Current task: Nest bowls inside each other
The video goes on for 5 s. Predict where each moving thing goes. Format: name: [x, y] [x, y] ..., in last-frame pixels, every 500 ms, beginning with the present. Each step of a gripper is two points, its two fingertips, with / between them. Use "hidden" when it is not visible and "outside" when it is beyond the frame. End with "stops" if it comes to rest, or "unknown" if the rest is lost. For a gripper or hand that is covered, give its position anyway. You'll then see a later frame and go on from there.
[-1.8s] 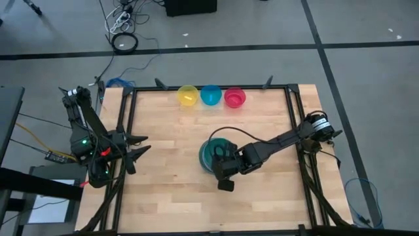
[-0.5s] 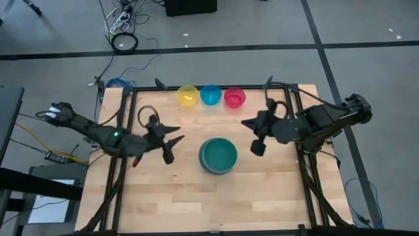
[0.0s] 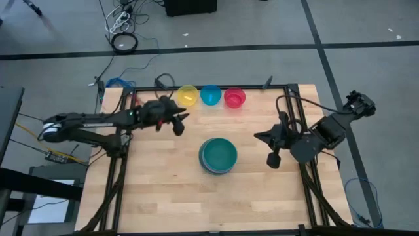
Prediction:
yellow translucent bowl: [188, 96] [188, 96] [188, 96] [188, 96] [188, 96] [188, 96] hidden hidden hidden [221, 155] [221, 155]
robot's left gripper: [187, 109]/[189, 114] [188, 102]/[191, 106] [182, 99]/[185, 106] [184, 99]/[186, 106] [185, 98]/[186, 106] [186, 103]/[187, 110] [187, 107]/[187, 107] [198, 117]/[198, 117] [211, 159]/[211, 159] [217, 166]/[216, 167] [217, 158]/[215, 166]

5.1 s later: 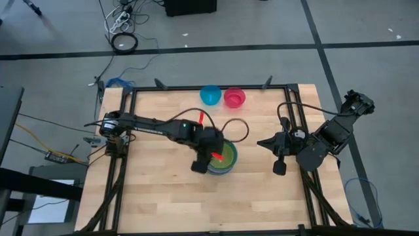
blue translucent bowl: [211, 95] [211, 95] [211, 95] [211, 95] [211, 95] [213, 94] [212, 95] [212, 96] [210, 95] [216, 115] [221, 144]
robot's left gripper: [215, 150]/[212, 159] [211, 107]/[211, 116] [208, 105]/[208, 113] [207, 96]/[208, 103] [206, 100]/[207, 106] [209, 98]/[210, 104] [209, 97]/[209, 103] [209, 102]/[209, 108] [205, 105]/[205, 105] [211, 120]/[211, 120] [215, 158]/[215, 158]

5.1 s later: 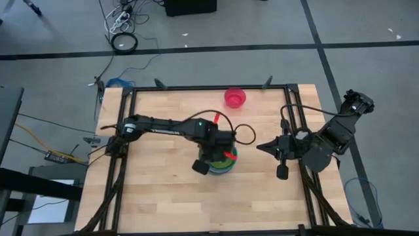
blue translucent bowl: [221, 148] [220, 153] [219, 157] hidden [218, 159] stops
robot's left gripper: [214, 159]/[214, 159] [215, 169]/[215, 171] [217, 164]/[214, 171] [222, 171]/[219, 178] [208, 139]/[208, 144] [175, 108]/[177, 113] [155, 108]/[157, 113] [155, 111]/[157, 115] [156, 113]/[158, 117] [158, 116]/[161, 120] [159, 116]/[161, 120]
robot's right gripper: [258, 148]/[258, 148] [258, 148]/[258, 148] [258, 149]/[259, 146] [258, 148]/[259, 145] [260, 138]/[261, 135] [240, 131]/[240, 129] [230, 120]/[231, 118] [228, 113]/[231, 108] [232, 108]/[235, 104] [232, 108]/[235, 105] [234, 111]/[236, 109]

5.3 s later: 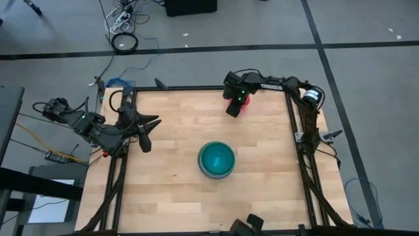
pink translucent bowl: [239, 100] [227, 114] [226, 144] [222, 161] stops
robot's left gripper: [159, 116]/[161, 120] [159, 116]/[161, 120] [159, 116]/[162, 120] [160, 117]/[163, 121] [161, 118]/[163, 122] [161, 118]/[163, 122] [161, 118]/[163, 122] [161, 118]/[163, 122] [157, 113]/[159, 117] [137, 106]/[138, 110] [136, 109]/[137, 113]
robot's right gripper: [233, 109]/[233, 109] [224, 125]/[224, 125] [223, 158]/[223, 158] [219, 175]/[219, 175] [216, 176]/[216, 171] [219, 167]/[219, 167] [232, 164]/[232, 164] [229, 165]/[229, 165] [216, 160]/[216, 160] [247, 128]/[247, 128] [259, 130]/[259, 130]

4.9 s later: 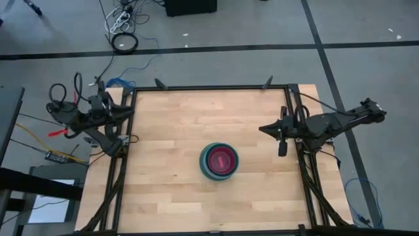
robot's left gripper: [135, 108]/[136, 112] [144, 116]/[144, 120] [153, 125]/[154, 129] [159, 132]/[160, 134] [160, 135]/[160, 137] [161, 138]/[161, 140] stops

